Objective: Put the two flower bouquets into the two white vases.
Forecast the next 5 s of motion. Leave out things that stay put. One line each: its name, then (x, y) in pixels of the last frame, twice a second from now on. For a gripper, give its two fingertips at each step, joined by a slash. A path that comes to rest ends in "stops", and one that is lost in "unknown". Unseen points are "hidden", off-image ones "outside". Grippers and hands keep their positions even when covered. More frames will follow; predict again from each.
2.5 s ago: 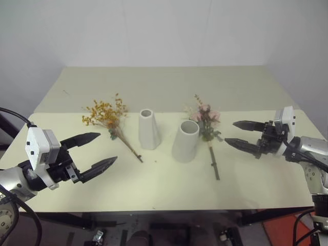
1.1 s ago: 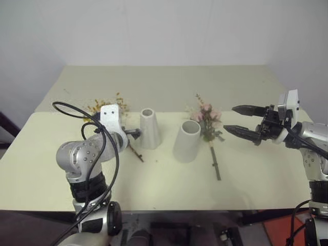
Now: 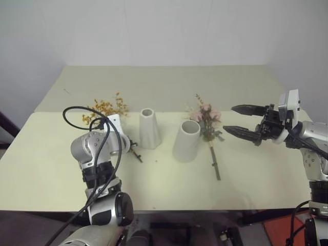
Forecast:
yellow flower bouquet: (112, 124) (119, 109) (102, 48) (131, 18) (152, 23) (161, 43) (157, 44) (153, 46) (152, 51) (155, 57) (156, 68)
left gripper: (117, 142)/(129, 137) (118, 130)/(122, 130) (104, 86)/(108, 87) (134, 53)/(137, 54) (150, 67)/(152, 68) (154, 84)/(157, 85) (152, 85)/(154, 86) (149, 85)/(152, 87) (148, 90)/(151, 91) (150, 96)/(153, 97) (145, 98)/(153, 103)
right gripper: (231, 108)/(223, 127) (230, 108)/(222, 127) (228, 109)/(221, 127) (224, 106)/(216, 124) stops

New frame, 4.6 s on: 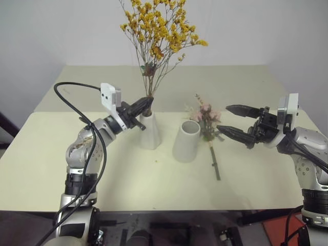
yellow flower bouquet: (156, 58) (156, 71) (156, 87) (156, 87) (156, 87) (156, 87) (153, 87) (152, 86) stops
pink rose bouquet: (208, 130) (208, 130) (208, 130) (208, 130) (208, 130) (206, 130) (208, 123) (237, 82) (248, 40) (236, 27) (217, 37)
left gripper: (151, 97)/(153, 98) (143, 99)/(152, 104) (133, 101)/(151, 111) (132, 113)/(144, 132) (136, 121)/(144, 146) (140, 122)/(147, 148) (140, 121)/(147, 147) (140, 120)/(147, 146) stops
right gripper: (225, 108)/(216, 127) (225, 108)/(216, 127) (224, 108)/(216, 127) (224, 121)/(214, 136) (221, 136)/(210, 146) (214, 143)/(204, 150) (215, 135)/(213, 137) (233, 101)/(231, 103) (232, 68)/(229, 69) (217, 59)/(214, 60) (201, 71)/(198, 72)

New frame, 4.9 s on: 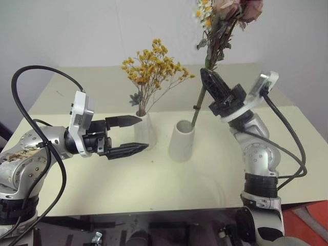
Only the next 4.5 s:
pink rose bouquet: (220, 35) (204, 47) (194, 58) (194, 64) (190, 75) (198, 83) (197, 94) (202, 100) (206, 103) (208, 105)
left gripper: (142, 120)/(149, 145) (142, 120)/(149, 145) (142, 120)/(149, 145) (142, 120)/(149, 145) (141, 119)/(149, 143) (141, 117)/(148, 142) (141, 117)/(148, 142) (135, 119)/(142, 144) (126, 121)/(134, 145) (117, 124)/(125, 147)
right gripper: (203, 68)/(200, 70) (192, 82)/(189, 83) (186, 94)/(182, 95) (187, 99)/(182, 100) (194, 98)/(178, 108) (197, 99)/(182, 111) (204, 107)/(192, 129) (214, 113)/(202, 134) (224, 117)/(215, 139) (233, 119)/(227, 142)

